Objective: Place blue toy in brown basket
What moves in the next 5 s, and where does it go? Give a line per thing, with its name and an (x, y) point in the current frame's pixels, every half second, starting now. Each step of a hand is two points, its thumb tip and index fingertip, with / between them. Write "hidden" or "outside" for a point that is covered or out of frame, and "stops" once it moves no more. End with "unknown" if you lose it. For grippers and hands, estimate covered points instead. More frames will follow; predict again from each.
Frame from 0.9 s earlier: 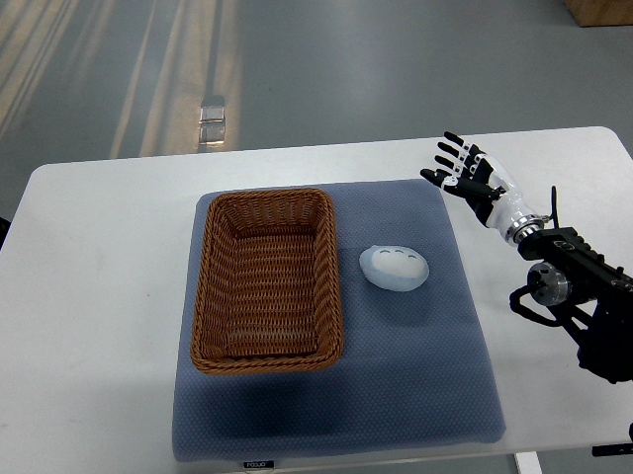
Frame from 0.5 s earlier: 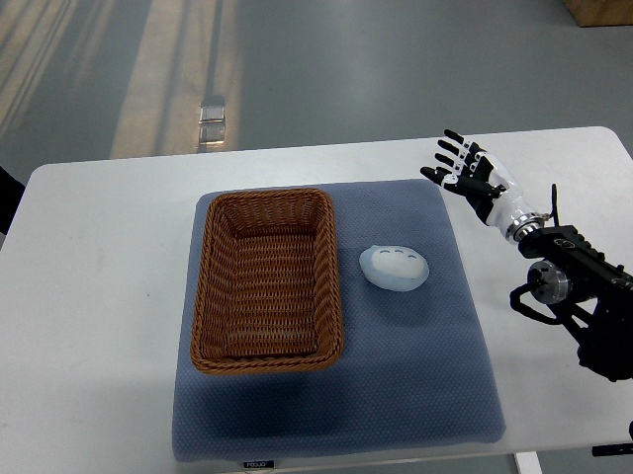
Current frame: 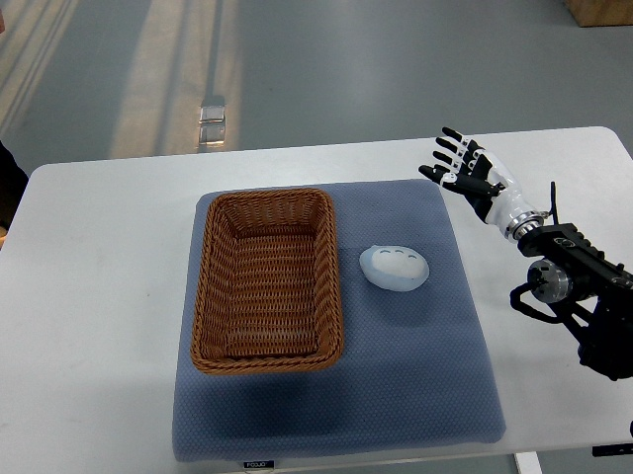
light blue plush toy: (394, 268) (394, 268) (394, 268) (394, 268) (394, 268) (393, 267) (393, 265) (400, 256) (365, 208) (288, 237) (280, 260)
white and black robot hand: (419, 169)/(443, 129) (418, 169)/(441, 127) (417, 169)/(439, 126) (401, 192)/(414, 137) (386, 253)/(369, 187) (395, 293)/(360, 229) (401, 290)/(372, 233) (398, 267)/(384, 235) (364, 217)/(350, 185) (289, 250)/(270, 214) (291, 243)/(268, 189)

